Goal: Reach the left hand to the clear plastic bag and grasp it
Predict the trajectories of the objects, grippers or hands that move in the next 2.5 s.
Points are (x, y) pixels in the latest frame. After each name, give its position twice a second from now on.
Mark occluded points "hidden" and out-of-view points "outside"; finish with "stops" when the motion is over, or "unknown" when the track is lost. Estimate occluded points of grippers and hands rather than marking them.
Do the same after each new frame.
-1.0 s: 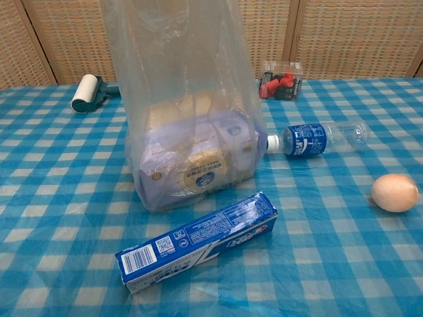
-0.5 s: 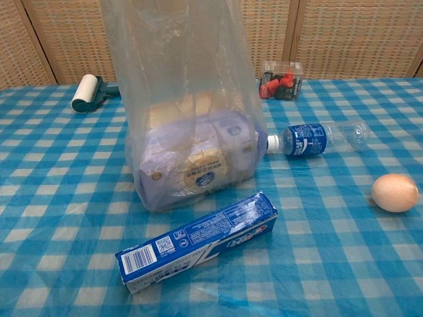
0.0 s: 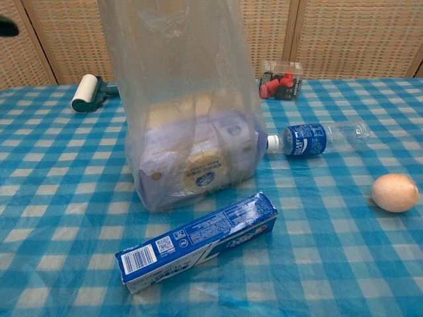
clear plastic bag: (187, 102) (185, 101) (192, 106) (196, 107) (199, 107) (198, 104)

